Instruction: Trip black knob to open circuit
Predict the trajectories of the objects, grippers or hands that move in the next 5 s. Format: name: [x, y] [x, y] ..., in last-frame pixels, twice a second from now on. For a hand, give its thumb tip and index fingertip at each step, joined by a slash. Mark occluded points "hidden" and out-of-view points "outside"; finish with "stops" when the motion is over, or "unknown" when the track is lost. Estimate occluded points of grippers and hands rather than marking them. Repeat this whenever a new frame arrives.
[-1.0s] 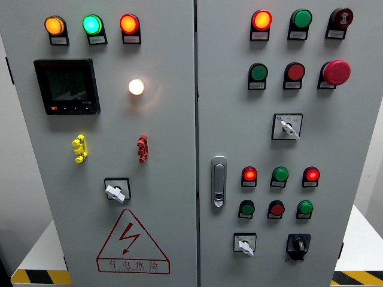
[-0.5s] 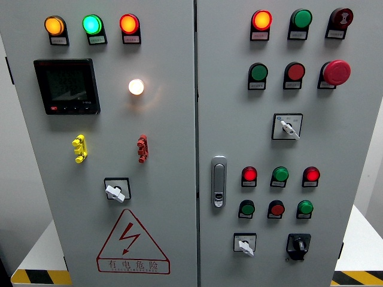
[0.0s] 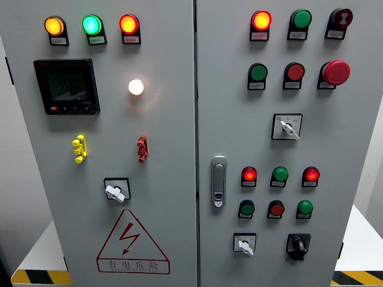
robot hand: outside outside outside outside outside outside outside [313, 286]/[321, 271] [310, 286]/[318, 264] [305, 285]/[314, 258] [301, 284]/[309, 256]

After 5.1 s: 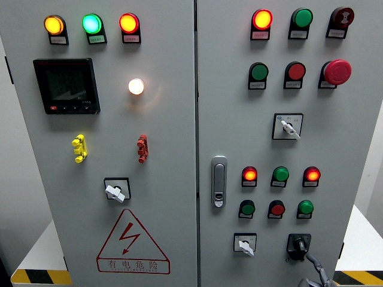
robot hand: [300, 284]/[308, 255] [296, 285]/[305, 257] [294, 284]/[304, 255] [293, 284]/[302, 255] [290, 284]/[301, 256] [288, 285]/[298, 256] [287, 284]/[297, 257] [288, 284]/[299, 256] [291, 283]/[302, 256] [298, 284]/[307, 256] [308, 286]/[316, 267]

